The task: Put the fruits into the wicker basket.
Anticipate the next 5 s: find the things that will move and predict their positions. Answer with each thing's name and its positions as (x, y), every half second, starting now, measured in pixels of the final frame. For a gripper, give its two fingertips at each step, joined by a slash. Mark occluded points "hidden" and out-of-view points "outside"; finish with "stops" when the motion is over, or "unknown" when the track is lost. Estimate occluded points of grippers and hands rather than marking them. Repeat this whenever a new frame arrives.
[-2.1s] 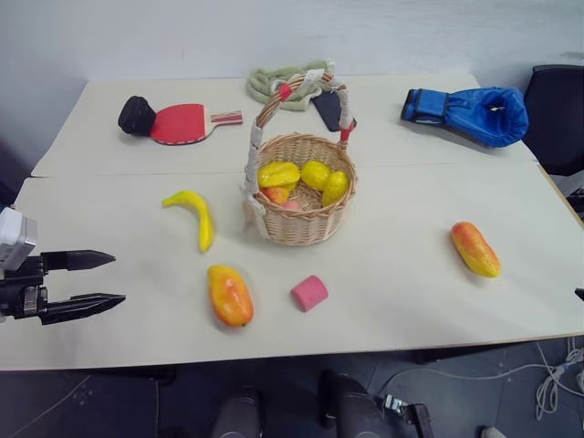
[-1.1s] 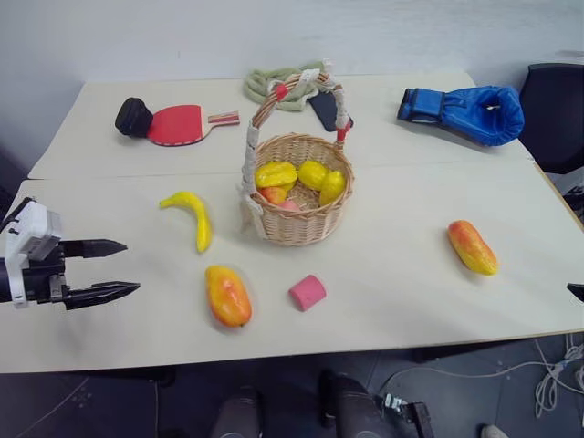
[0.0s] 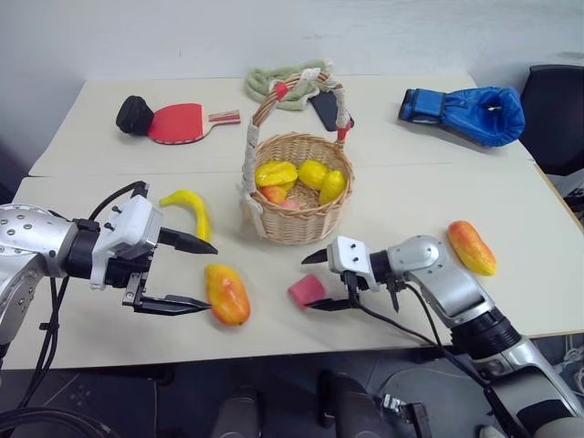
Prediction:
pink foam cylinder: (308, 292) (309, 282) (520, 193) (517, 239) hidden hidden hidden hidden hidden hidden hidden
orange-yellow mango: (228, 296) (228, 296) (228, 296) (228, 296) (228, 296) (228, 295) (239, 273) (269, 225) (299, 176) (308, 176) (311, 193)
left gripper: (218, 253)/(213, 306) (240, 243)/(234, 297) (272, 233)/(270, 287) (253, 242)/(258, 289) (200, 264)/(223, 294) (200, 297)/(222, 309) (241, 275)/(253, 276) (272, 233)/(285, 235) (304, 191)/(317, 194) (296, 185)/(316, 200) (240, 202)/(269, 228)
right gripper: (301, 263)/(305, 305) (311, 272)/(309, 291) (524, 193)/(507, 202) (493, 231)/(480, 248) (426, 214)/(418, 258) (399, 226)/(397, 280) (396, 227)/(389, 279) (395, 226)/(386, 278) (393, 226)/(383, 278) stops

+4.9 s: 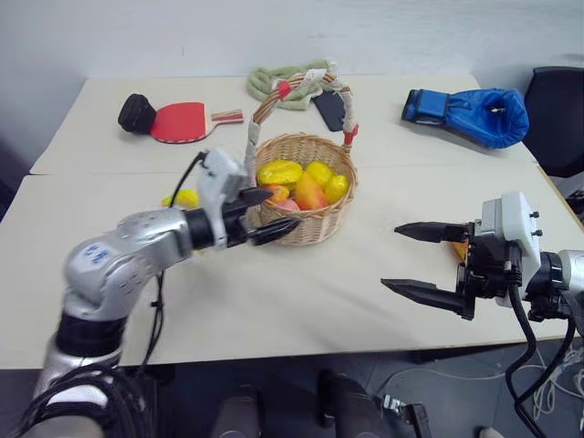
pink foam cylinder: hidden hidden hidden (527, 255) (527, 255) hidden hidden hidden hidden (531, 259) (515, 248)
yellow banana: (193, 215) (193, 215) (200, 213) (195, 215) (200, 213) (177, 219) (255, 212) (303, 173) (288, 182) (294, 183) (280, 184)
long red-yellow mango: (474, 249) (474, 249) (474, 249) (474, 249) hidden (468, 245) (473, 248) (474, 249) (474, 249) (480, 253) (464, 245)
left gripper: (274, 193)/(302, 220) (107, 240)/(139, 262) (159, 203)/(193, 206) (200, 210)/(211, 215) (214, 211)/(223, 214) (189, 224)/(194, 224) (247, 224)/(256, 237) (306, 184)/(316, 191) (299, 164)/(327, 175) (239, 204)/(251, 244) (254, 204)/(261, 251)
right gripper: (394, 230)/(381, 281) (391, 222)/(382, 272) (385, 223)/(377, 272) (385, 225)/(372, 274) (383, 221)/(369, 269) (382, 209)/(367, 260) (387, 207)/(372, 258) (392, 212)/(375, 261) (398, 212)/(379, 260) (499, 236)/(460, 262) (558, 289)/(513, 301)

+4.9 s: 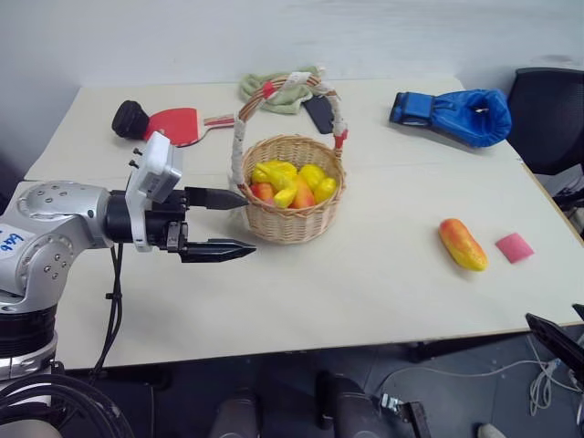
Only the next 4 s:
orange-yellow mango: (302, 193) (302, 193) (302, 193) (299, 193) (297, 193) (292, 193) (292, 193) (277, 172) (413, 185)
yellow banana: (280, 184) (280, 184) (280, 184) (278, 183) (275, 182) (269, 181) (269, 181) (259, 145) (406, 160)
long red-yellow mango: (464, 245) (464, 245) (468, 246) (409, 219) (351, 191) (300, 169) (300, 169) (293, 155) (436, 168)
wicker basket: (292, 184) (292, 184) (292, 184) (288, 183) (285, 182) (282, 181) (282, 181) (274, 161) (416, 171)
left gripper: (249, 203)/(256, 248) (276, 212)/(281, 264) (275, 206)/(283, 258) (261, 190)/(273, 238) (247, 173)/(264, 218) (239, 158)/(259, 201) (244, 147)/(265, 193) (246, 146)/(267, 192) (276, 148)/(293, 193)
right gripper: (572, 305)/(526, 316) (503, 226)/(464, 243) (465, 235)/(439, 245) (430, 196)/(401, 208) (395, 156)/(364, 170) (369, 123)/(335, 135) (330, 125)/(302, 132) (325, 122)/(317, 126) (482, 144)/(473, 147)

